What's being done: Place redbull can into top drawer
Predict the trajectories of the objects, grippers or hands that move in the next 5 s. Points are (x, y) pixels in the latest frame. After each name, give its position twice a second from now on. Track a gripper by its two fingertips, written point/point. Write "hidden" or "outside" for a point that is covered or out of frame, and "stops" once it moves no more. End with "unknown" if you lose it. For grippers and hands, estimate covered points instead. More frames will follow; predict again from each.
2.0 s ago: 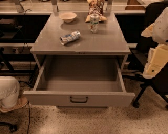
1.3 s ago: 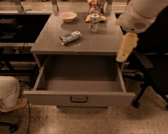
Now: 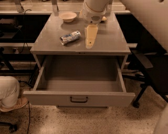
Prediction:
silver and blue Red Bull can: (70, 38) (70, 38) (70, 38) (70, 38) (70, 38) (70, 38) (71, 38) (71, 39) (71, 39) (77, 36) (78, 36)
robot gripper: (89, 47)/(80, 16) (89, 46)/(79, 19) (86, 45)/(76, 22) (83, 45)/(72, 24) (81, 46)/(69, 26) (79, 46)/(66, 28) (77, 45)/(67, 31) (74, 44)/(68, 34) (73, 43)/(69, 35) (78, 40)/(75, 32) (80, 41)/(77, 32)

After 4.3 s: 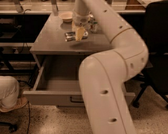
silver and blue Red Bull can: (76, 36) (78, 36) (80, 39) (81, 45) (80, 54) (78, 62) (77, 70) (77, 77) (76, 78) (75, 78) (74, 78)
robot gripper: (78, 40)/(74, 32) (79, 40)/(76, 32) (81, 44)/(79, 35) (82, 50)/(80, 41) (80, 59)/(79, 50) (78, 67)/(77, 58) (77, 75)/(77, 67) (76, 81)/(77, 73) (75, 83)/(76, 74) (74, 83)/(75, 75) (73, 83)/(75, 75)

